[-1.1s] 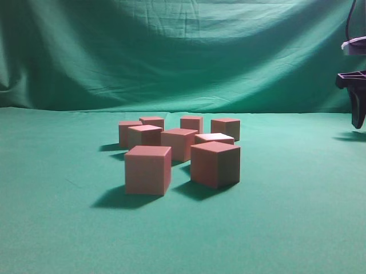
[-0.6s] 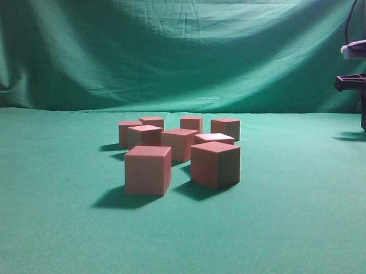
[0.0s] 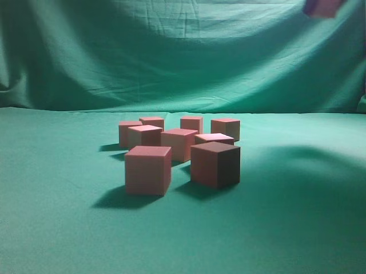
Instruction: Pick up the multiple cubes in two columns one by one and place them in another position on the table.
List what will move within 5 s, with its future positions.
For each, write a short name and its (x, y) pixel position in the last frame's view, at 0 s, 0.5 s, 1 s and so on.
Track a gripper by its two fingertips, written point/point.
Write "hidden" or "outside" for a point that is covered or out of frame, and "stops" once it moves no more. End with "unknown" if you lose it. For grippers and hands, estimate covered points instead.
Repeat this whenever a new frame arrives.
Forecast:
pink cube: (325, 5) hidden (58, 24) (70, 79) (82, 135) (86, 142) (90, 150) (94, 159) (93, 160) (91, 161) (90, 162)
black robot gripper: (308, 14)/(341, 6) outside (22, 40)/(86, 24) (37, 98)/(94, 84) (53, 156)/(101, 144) (58, 163)/(105, 150) (63, 170)/(109, 157) (68, 178)/(114, 164) (66, 179)/(112, 166) (64, 180)/(111, 167) (63, 182)/(109, 168)

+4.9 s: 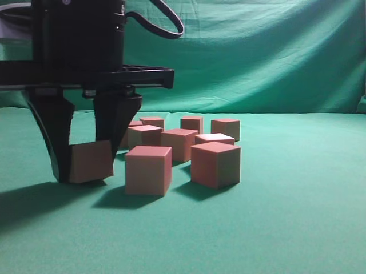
black robot gripper: (63, 182)/(109, 168) (64, 182)/(110, 168) (62, 182)/(112, 168) (42, 147)/(108, 138) (8, 66)/(92, 69) outside outside outside outside outside outside

